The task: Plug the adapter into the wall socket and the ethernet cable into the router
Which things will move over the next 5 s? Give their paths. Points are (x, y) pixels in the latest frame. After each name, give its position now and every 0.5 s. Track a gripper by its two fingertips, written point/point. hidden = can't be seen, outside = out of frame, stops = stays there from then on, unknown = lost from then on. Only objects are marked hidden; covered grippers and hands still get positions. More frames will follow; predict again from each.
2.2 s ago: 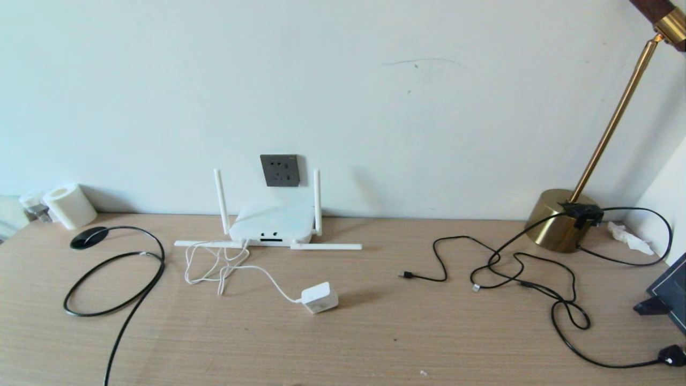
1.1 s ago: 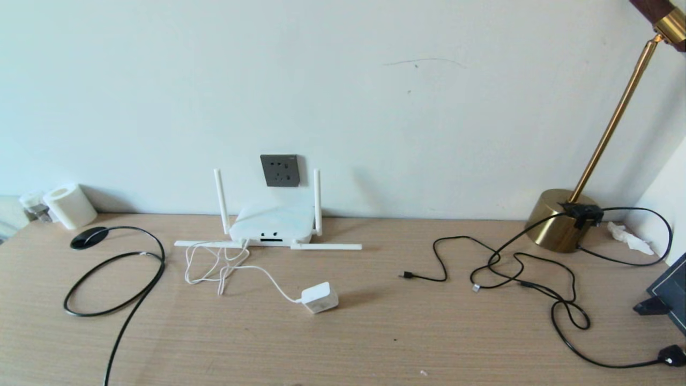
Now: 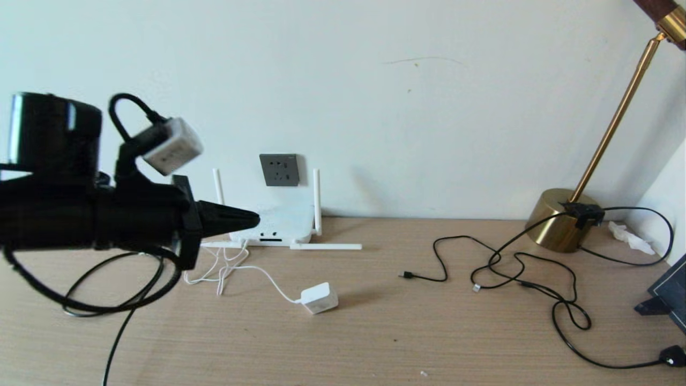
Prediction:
white power adapter: (319, 298) (319, 298) (319, 298) (319, 298) (319, 298) (319, 298) (319, 298) (320, 299) (316, 298) (304, 276) (278, 232)
black robot gripper: (258, 223)/(259, 217) (282, 266)/(285, 241) (299, 304)/(303, 262) (299, 322)/(304, 272) (308, 319)/(310, 271) (315, 318)/(316, 275) (321, 317)/(321, 278) (326, 313)/(324, 283) (323, 308)/(320, 284) (313, 285)/(309, 264) (291, 236)/(288, 223)

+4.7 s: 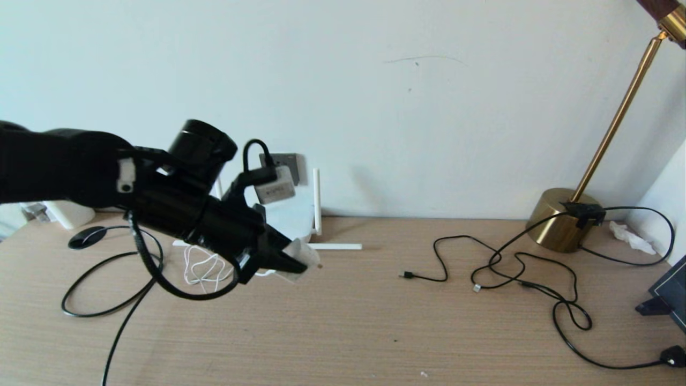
white power adapter: (297, 259) (262, 208) (243, 188) (254, 187) (257, 181) (263, 177) (265, 179) stops
black robot gripper: (307, 268)/(303, 250) (277, 207)/(274, 199) (259, 183)/(246, 180) (267, 184)/(245, 185) (270, 178)/(247, 181) (275, 174)/(253, 178) (277, 176)/(255, 180) stops

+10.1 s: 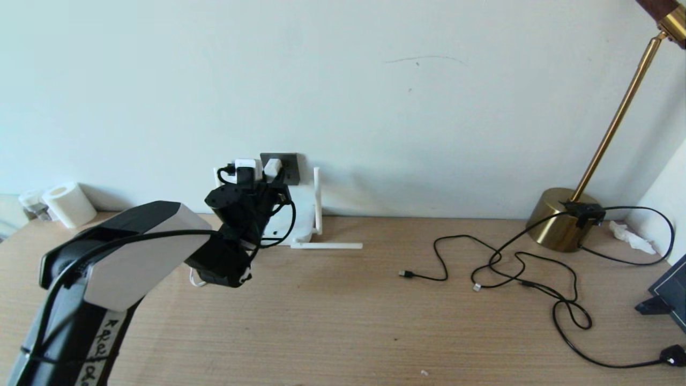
black robot gripper: (285, 168)/(263, 173) (288, 166)/(258, 172) (289, 165)/(249, 169) (291, 159)/(245, 164) (284, 209)/(255, 209) (276, 263)/(266, 258) (278, 332)/(278, 323) (257, 385)/(253, 385) outside outside outside

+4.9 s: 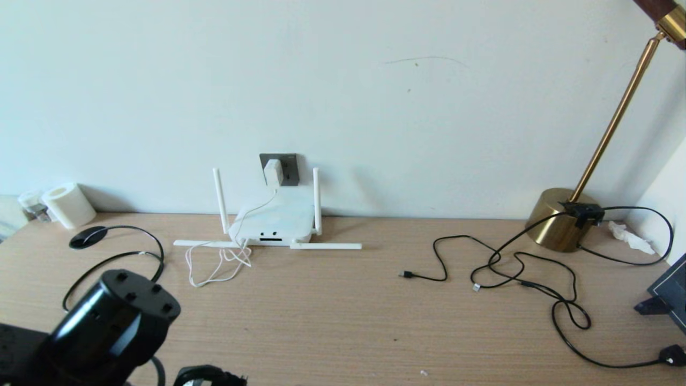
black ethernet cable: (120, 292) (120, 292) (120, 292) (120, 292) (120, 292) (120, 292) (120, 292) (120, 292) (120, 292) (122, 287) (141, 285)

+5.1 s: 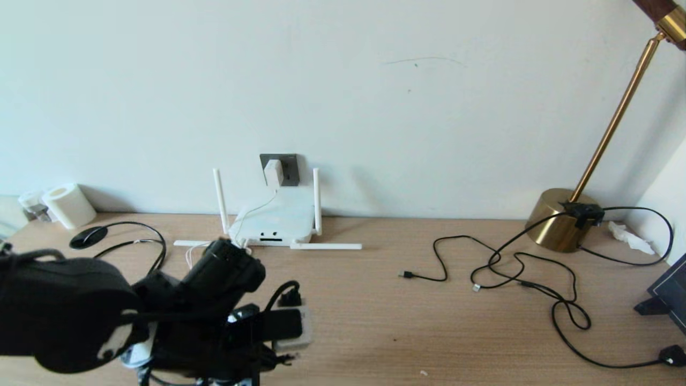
black ethernet cable: (148, 285) (191, 270) (226, 258) (285, 247) hidden hidden hidden hidden hidden hidden hidden
black robot gripper: (292, 362)/(294, 356) (360, 281)/(362, 275) (436, 257)/(437, 251) (509, 239)/(508, 233) outside outside outside outside outside outside outside

